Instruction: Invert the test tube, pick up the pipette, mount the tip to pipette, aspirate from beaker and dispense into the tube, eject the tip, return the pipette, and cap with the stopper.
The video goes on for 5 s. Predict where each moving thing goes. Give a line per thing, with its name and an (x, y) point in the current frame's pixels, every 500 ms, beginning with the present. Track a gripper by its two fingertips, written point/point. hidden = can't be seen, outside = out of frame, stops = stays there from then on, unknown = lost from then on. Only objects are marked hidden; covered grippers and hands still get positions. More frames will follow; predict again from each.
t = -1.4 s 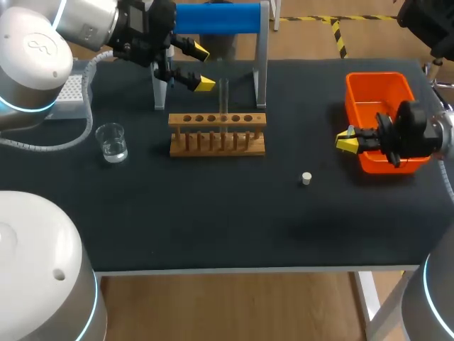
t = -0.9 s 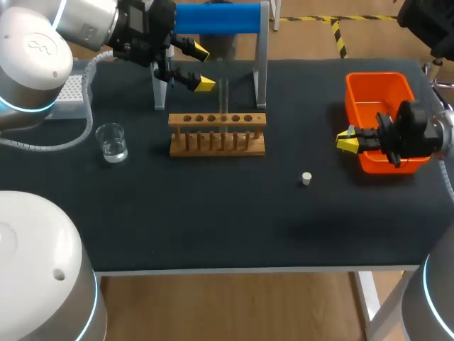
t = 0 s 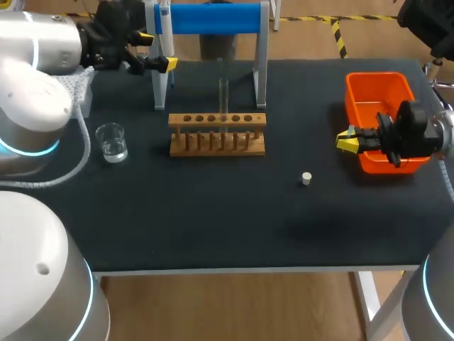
robot's left gripper: (154, 41)/(175, 59) (148, 39)/(177, 51) (147, 31)/(179, 39) (146, 26)/(180, 31) (148, 25)/(182, 26) (157, 24)/(177, 25) (156, 21)/(174, 21) (157, 19)/(173, 20) (157, 19)/(172, 20) (160, 19)/(172, 19) (162, 18)/(172, 18)

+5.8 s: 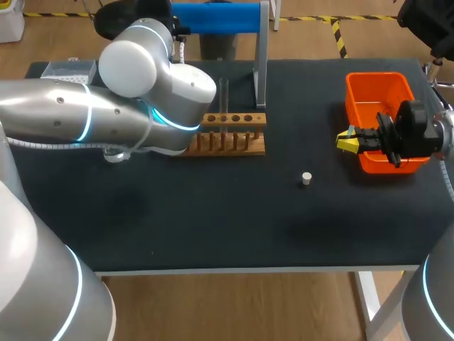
white and blue pipette: hidden hidden hidden hidden (167, 20) (160, 17) (174, 19) (180, 28) (192, 34) (214, 38) (235, 42)
robot's left gripper: (162, 18)/(172, 19) (163, 19)/(172, 19) (161, 15)/(171, 15) (165, 3)/(175, 4) outside (159, 1)/(168, 4) outside/(184, 4) (188, 11)/(193, 18) (183, 14)/(186, 21) (211, 11)/(211, 18) (244, 19)/(245, 27)

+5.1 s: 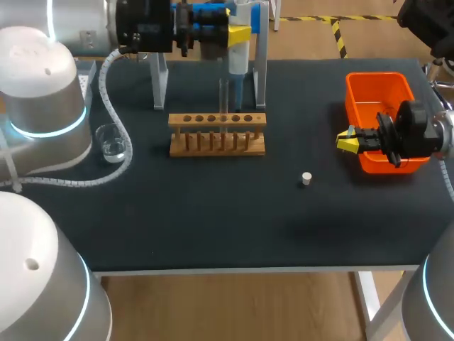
white and blue pipette: (240, 43) (249, 43) (255, 43) stops
translucent blue pipette tip: (349, 136) (349, 136) (349, 136) (349, 136) (349, 136) (349, 136) (349, 136) (343, 136) (314, 136) (293, 134) (272, 132)
robot's left gripper: (250, 21)/(251, 29) (264, 21)/(265, 29) stops
robot's right gripper: (335, 143)/(334, 141) (335, 143)/(334, 141) (335, 143)/(334, 141) (335, 143)/(334, 141) (335, 143)/(334, 141) (335, 143)/(334, 141) (335, 143)/(334, 141) (333, 143)/(332, 142) (302, 143)/(301, 141) (276, 141)/(276, 139) (259, 139)/(259, 137)

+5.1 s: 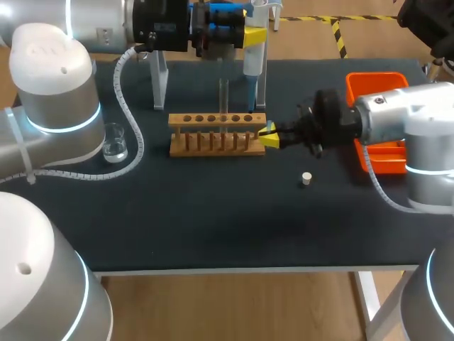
translucent blue pipette tip: (268, 131) (258, 131) (253, 129) (250, 128) (249, 126) (249, 125) (249, 124) stops
robot's right gripper: (257, 140)/(256, 138) (247, 139)/(246, 137) (241, 139)/(241, 137) (238, 137)/(238, 135) (238, 135)/(237, 133) (237, 134)/(236, 132) (237, 133)/(236, 131) (237, 132)/(236, 130) stops

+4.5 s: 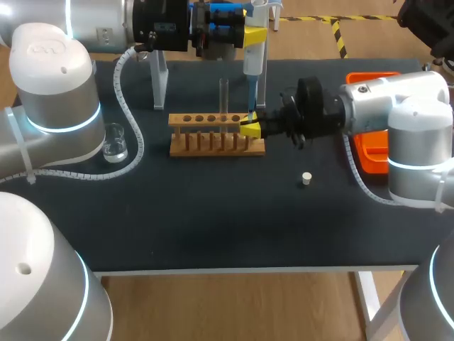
white and blue pipette: (255, 44) (255, 44) (255, 42) (255, 40) (255, 38) (255, 43) (255, 43) (255, 43) (246, 39) (178, 45) (117, 53)
translucent blue pipette tip: (250, 122) (250, 121) (249, 118) (249, 115) (248, 112) (248, 119) (248, 119) (248, 119) (238, 114) (175, 111) (126, 114)
robot's left gripper: (266, 22)/(267, 30) (266, 22)/(267, 30) (266, 21)/(267, 29) (266, 18)/(267, 26) (266, 18)/(267, 26) (266, 22)/(267, 30) (266, 22)/(267, 30) (266, 22)/(267, 30) (257, 18)/(259, 27) (185, 25)/(189, 33) (121, 32)/(125, 40)
robot's right gripper: (238, 129)/(237, 127) (237, 128)/(237, 126) (237, 126)/(236, 124) (236, 120)/(235, 118) (236, 118)/(235, 114) (256, 140)/(250, 114) (283, 147)/(275, 116) (287, 148)/(279, 117) stops

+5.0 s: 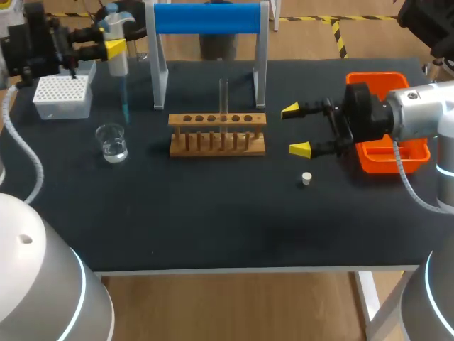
white and blue pipette: (117, 53) (104, 55) (96, 57) (94, 58) stops
translucent blue pipette tip: (126, 114) (115, 114) (107, 115) stops
robot's left gripper: (121, 32)/(125, 40) (100, 34)/(103, 42) (97, 39)/(101, 47) stops
robot's right gripper: (287, 148)/(279, 117) (287, 148)/(279, 117) (287, 148)/(279, 117) (287, 148)/(279, 117) (283, 152)/(275, 121) (235, 157)/(232, 125) (193, 164)/(196, 131) (173, 166)/(180, 135) (156, 169)/(165, 139) (149, 177)/(159, 146) (148, 178)/(159, 147)

